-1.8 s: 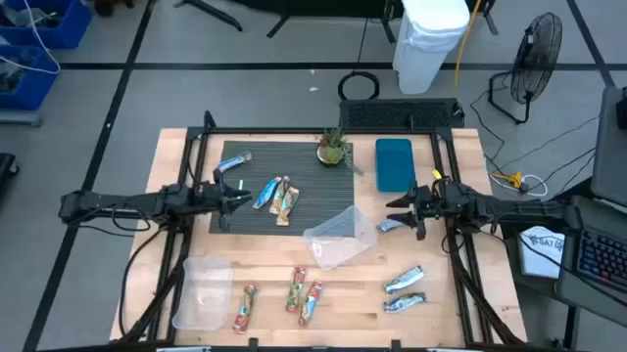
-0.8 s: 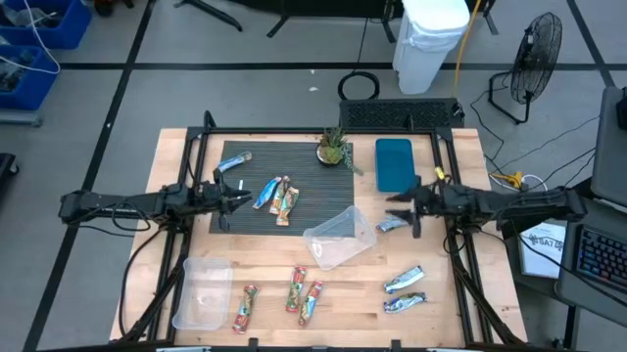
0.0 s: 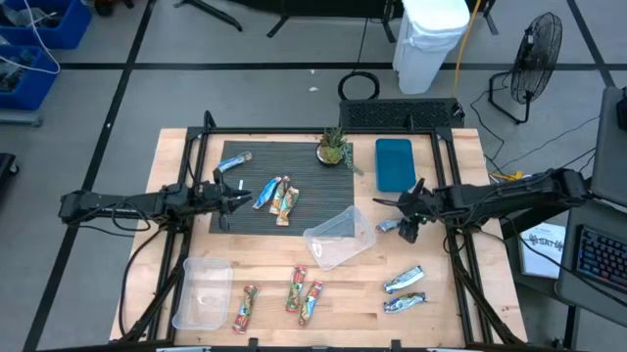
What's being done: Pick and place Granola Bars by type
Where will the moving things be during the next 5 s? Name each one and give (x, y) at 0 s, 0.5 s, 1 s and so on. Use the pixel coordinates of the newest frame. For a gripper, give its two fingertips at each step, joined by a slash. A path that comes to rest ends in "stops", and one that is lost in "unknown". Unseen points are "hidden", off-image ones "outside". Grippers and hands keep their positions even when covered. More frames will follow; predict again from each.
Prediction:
blue granola bar: (395, 222) (395, 222) (395, 221) (395, 220) (394, 219) (390, 215) (382, 208) (379, 202) (384, 191) (396, 163) (408, 137)
robot's right gripper: (397, 224)/(403, 212) (400, 226)/(405, 216) (396, 225)/(401, 216) (396, 221)/(397, 220) (394, 220)/(394, 220) (392, 214)/(392, 213) (381, 208)/(381, 207) (382, 197)/(383, 197) (383, 187)/(384, 186) (397, 155)/(397, 154) (411, 135)/(412, 134)

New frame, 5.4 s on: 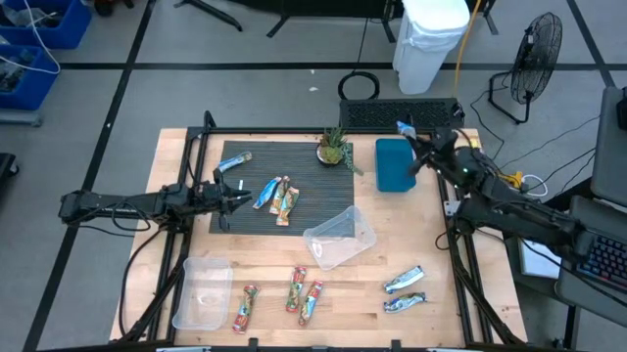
blue granola bar: (407, 131) (395, 146) (394, 150) (393, 154) (393, 154) (394, 151) (395, 151) (391, 153) (389, 155) stops
robot's right gripper: (410, 135)/(411, 135) (399, 147)/(399, 147) (398, 155)/(399, 154) (399, 155)/(399, 155) (398, 155)/(399, 155) (402, 152)/(404, 151) (401, 153)/(403, 152) (396, 153)/(400, 151) stops

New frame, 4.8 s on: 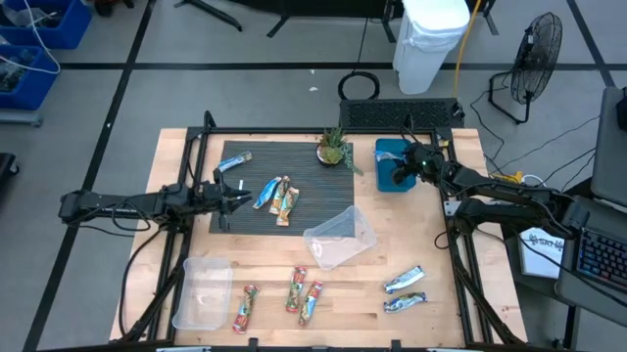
robot's right gripper: (394, 155)/(402, 151) (398, 156)/(408, 150) (397, 157)/(408, 150) (371, 172)/(376, 163) (361, 206)/(360, 193) (377, 262)/(370, 248) (382, 287)/(379, 280) (381, 287)/(382, 283) (391, 288)/(393, 282) (392, 291)/(395, 284) (390, 294)/(391, 288)

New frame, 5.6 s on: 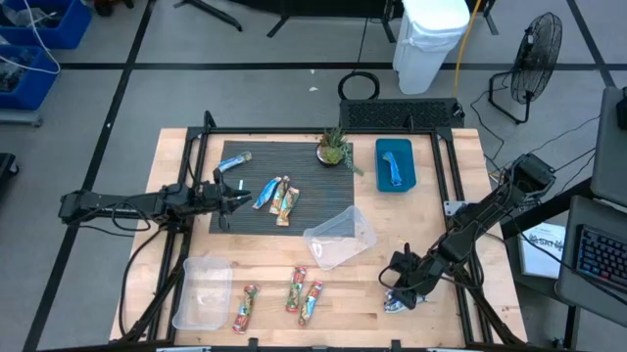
silver-blue granola bar: (405, 287) (405, 287) (405, 287) (406, 286) (406, 286) (407, 287) (406, 277) (397, 251) (394, 240) stops
silver-blue granola bar: (405, 302) (405, 302) (405, 302) (405, 302) (405, 302) (405, 303) (401, 297) (392, 276) (390, 255) stops
robot's right gripper: (392, 295)/(394, 289) (394, 294)/(397, 288) (398, 290)/(399, 286) (389, 270)/(389, 270) (385, 290)/(385, 290) (394, 313)/(394, 313) (402, 310)/(402, 310) (385, 275)/(385, 275) (373, 274)/(373, 274) (383, 239)/(383, 239) (394, 218)/(394, 218)

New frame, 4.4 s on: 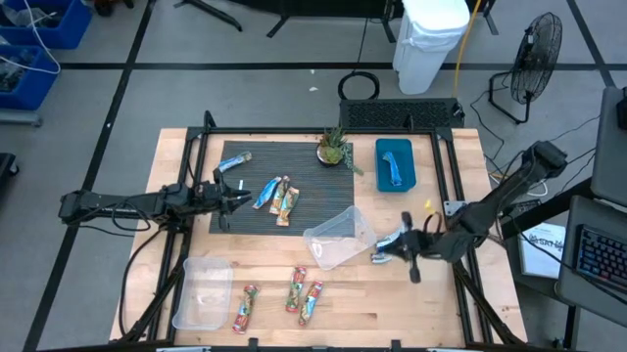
robot's right gripper: (380, 247)/(380, 247) (391, 220)/(391, 220) (411, 226)/(411, 226) (403, 242)/(405, 235) (387, 241)/(389, 232) (383, 248)/(384, 239) (379, 251)/(380, 243) (377, 250)/(377, 246) (377, 248)/(377, 247) (378, 242)/(378, 242) (381, 231)/(381, 231)

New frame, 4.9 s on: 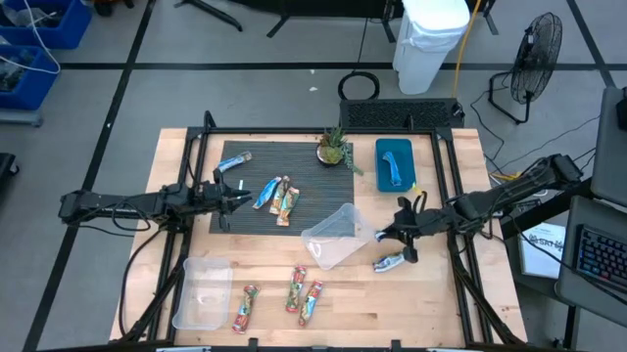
silver-blue granola bar: (390, 230) (389, 223) (391, 206) (401, 179) (415, 242) (410, 242) (410, 240) (398, 213) (406, 178) (415, 142) (408, 133)
robot's right gripper: (380, 233)/(380, 232) (381, 228)/(381, 227) (388, 208)/(388, 208) (402, 182)/(403, 181) (425, 245)/(424, 245) (419, 245)/(418, 244) (417, 243)/(417, 242) (401, 211)/(400, 210) (412, 153)/(412, 153) (415, 139)/(416, 139) (409, 135)/(410, 135)

